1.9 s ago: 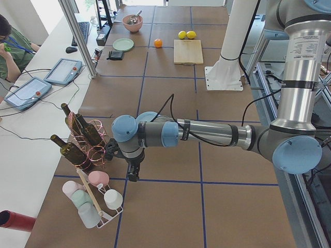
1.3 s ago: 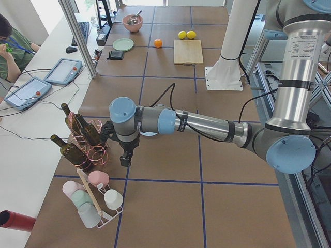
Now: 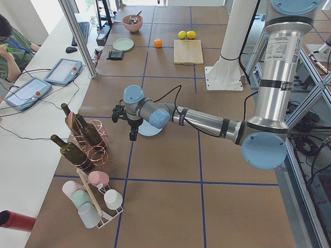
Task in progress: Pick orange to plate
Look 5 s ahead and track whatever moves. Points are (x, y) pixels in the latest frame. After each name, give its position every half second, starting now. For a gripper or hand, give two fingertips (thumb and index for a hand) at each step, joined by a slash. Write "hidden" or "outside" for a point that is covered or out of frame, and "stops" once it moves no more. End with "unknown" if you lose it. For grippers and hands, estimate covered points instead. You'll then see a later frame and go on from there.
light blue plate: (149, 124) (149, 124) (149, 124) (149, 124) (149, 123) (149, 122) (147, 118) (144, 102) (143, 82) (148, 79) (153, 76)
person's hand: (7, 48)/(7, 44) (7, 48)/(8, 44) (8, 48)/(9, 44) (8, 48)/(10, 44) (9, 48)/(10, 44) (10, 48)/(11, 44) (10, 48)/(12, 44) (11, 48)/(12, 44) (11, 48)/(13, 44) (12, 47)/(14, 44) (13, 47)/(15, 43)
robot's left gripper: (135, 139)/(138, 125) (144, 139)/(144, 126) (148, 142)/(148, 129) (149, 142)/(149, 131) (150, 141)/(150, 132) (150, 136)/(150, 135) (150, 130)/(150, 130) (139, 112)/(139, 112) (148, 88)/(148, 88) (156, 81)/(156, 80) (160, 81)/(159, 81)
robot's right gripper: (157, 3)/outside (155, 5)/(155, 2) (155, 6)/(155, 3) (155, 6)/(155, 3) (155, 6)/(155, 3) (155, 6)/(155, 3) (155, 6)/(155, 3) (154, 7)/(155, 4) (151, 13)/(152, 10) (149, 19)/(150, 15) (149, 21)/(150, 17)

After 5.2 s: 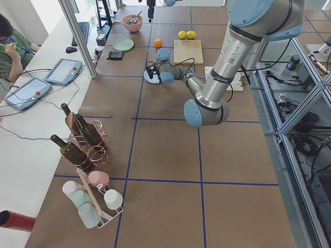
orange: (158, 43) (158, 43) (158, 43) (158, 43) (158, 43) (158, 43) (157, 44) (155, 45) (154, 51) (154, 61) (155, 70)
robot's left gripper: (160, 82)/(159, 80) (156, 83)/(152, 73) (152, 83)/(148, 72) (151, 84)/(147, 73) (151, 85)/(147, 74) (152, 86)/(148, 74) (151, 86)/(147, 75) (146, 93)/(144, 81) (141, 107)/(143, 96) (142, 120)/(148, 109) (138, 130)/(145, 119)
robot's right gripper: (149, 21)/(151, 18) (150, 29)/(152, 24) (155, 40)/(155, 33) (157, 42)/(157, 36) (158, 45)/(158, 38) (158, 46)/(158, 39) (155, 45)/(155, 40) (152, 44)/(152, 39) (154, 53)/(153, 49) (153, 65)/(153, 60) (153, 74)/(153, 68)

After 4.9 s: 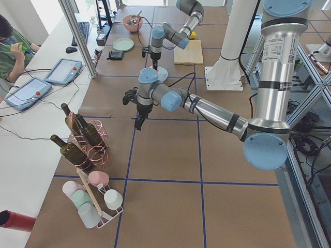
robot's left gripper: (139, 129)/(146, 118) (137, 134)/(144, 122) (135, 137)/(141, 125) (132, 149)/(139, 135) (137, 176)/(144, 159) (147, 184)/(152, 166) (148, 185)/(153, 167) stops
robot's right gripper: (153, 73)/(152, 67) (154, 75)/(154, 69) (152, 69)/(152, 62) (151, 46)/(151, 39) (152, 26)/(150, 21) (155, 12)/(153, 8) (158, 6)/(155, 2) (160, 3)/outside stops

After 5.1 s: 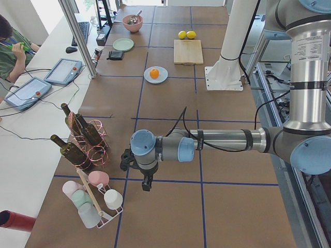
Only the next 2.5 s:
robot's left gripper: (149, 186)/(154, 168) (147, 184)/(150, 165) (144, 187)/(147, 168) stops

